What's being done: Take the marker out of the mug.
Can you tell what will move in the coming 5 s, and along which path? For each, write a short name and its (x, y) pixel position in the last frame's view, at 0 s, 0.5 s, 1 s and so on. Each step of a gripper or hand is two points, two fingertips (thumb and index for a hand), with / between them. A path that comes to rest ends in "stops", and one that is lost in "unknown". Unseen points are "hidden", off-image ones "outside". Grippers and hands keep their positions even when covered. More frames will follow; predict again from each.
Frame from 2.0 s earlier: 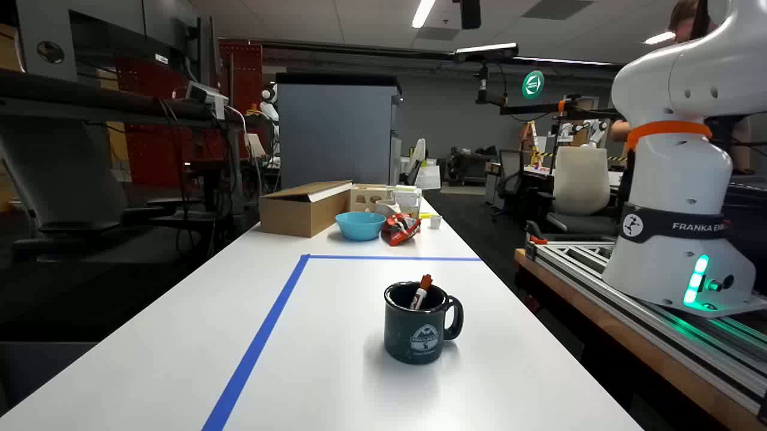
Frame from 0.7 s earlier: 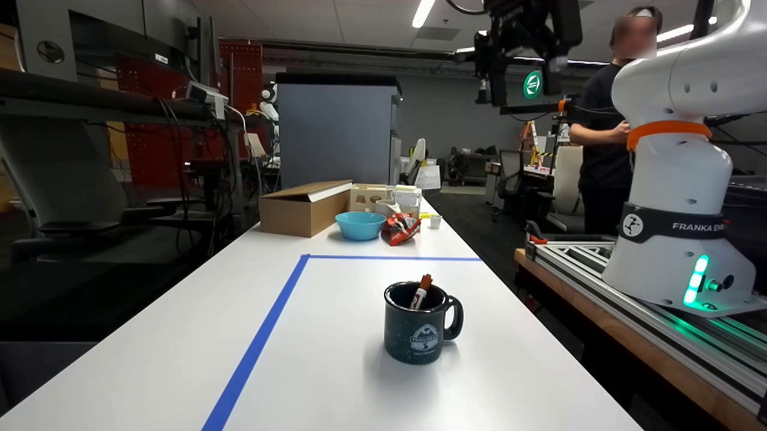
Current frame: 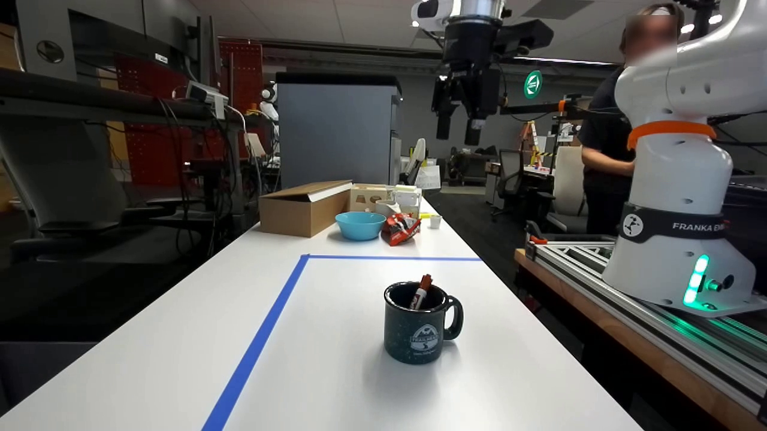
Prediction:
human hand: outside (565, 143)/(555, 149) (586, 141)/(576, 146) (593, 155)/(583, 161) (584, 165)/(574, 171) (588, 170)/(579, 177) (592, 173)/(583, 179) (596, 175)/(586, 182) stops
gripper: (442, 139)/(470, 145) (437, 170)/(465, 178) (437, 170)/(465, 177) (439, 179)/(473, 189) (436, 206)/(473, 218) (422, 227)/(461, 241) (416, 242)/(456, 256) (403, 249)/(443, 264) (394, 260)/(436, 275) (396, 271)/(439, 286) (396, 276)/(424, 287)

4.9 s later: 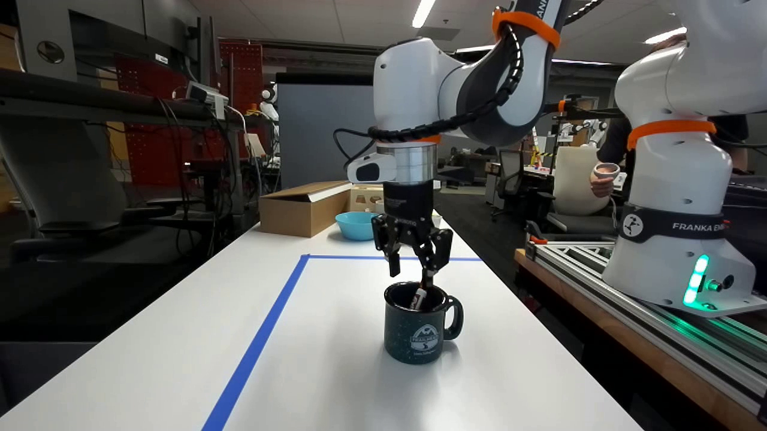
white marker with red cap: (415, 305) (415, 305) (415, 305) (415, 305) (417, 306) (420, 306) (421, 300) (436, 275) (439, 234) (436, 226) (434, 255)
human hand: (602, 177)/(591, 182) (602, 179)/(592, 184) (603, 180)/(593, 186) (604, 182)/(594, 188) (601, 180)/(592, 187) (602, 177)/(592, 184) (605, 160)/(595, 166) (590, 144)/(579, 149) (577, 152)/(567, 158) (567, 175)/(557, 181) (550, 189)/(541, 195)
gripper: (395, 275)/(427, 287) (389, 278)/(420, 289) (394, 288)/(423, 299) (404, 294)/(427, 302) (413, 299)/(437, 308) (422, 302)/(431, 305) (422, 297)/(431, 301) (434, 264)/(443, 267) (445, 214)/(453, 217) (445, 212)/(451, 215) (446, 246)/(451, 249)

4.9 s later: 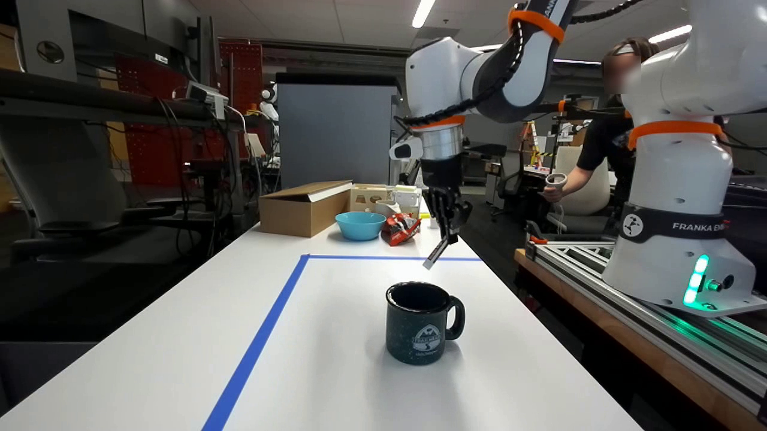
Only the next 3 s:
white marker with red cap: (437, 250) (426, 267) (417, 272) (407, 276) (399, 279) (395, 278) (391, 278)
human hand: (552, 188)/(543, 194) (545, 192)/(536, 198) (544, 197)/(536, 203) (544, 201)/(536, 207) (547, 199)/(538, 205) (557, 179)/(548, 185) (566, 162)/(556, 168)
gripper: (446, 238)/(451, 242) (436, 255)/(441, 258) (411, 257)/(415, 260) (398, 263)/(402, 266) (408, 279)/(412, 282) (399, 274)/(409, 281) (390, 252)/(410, 265)

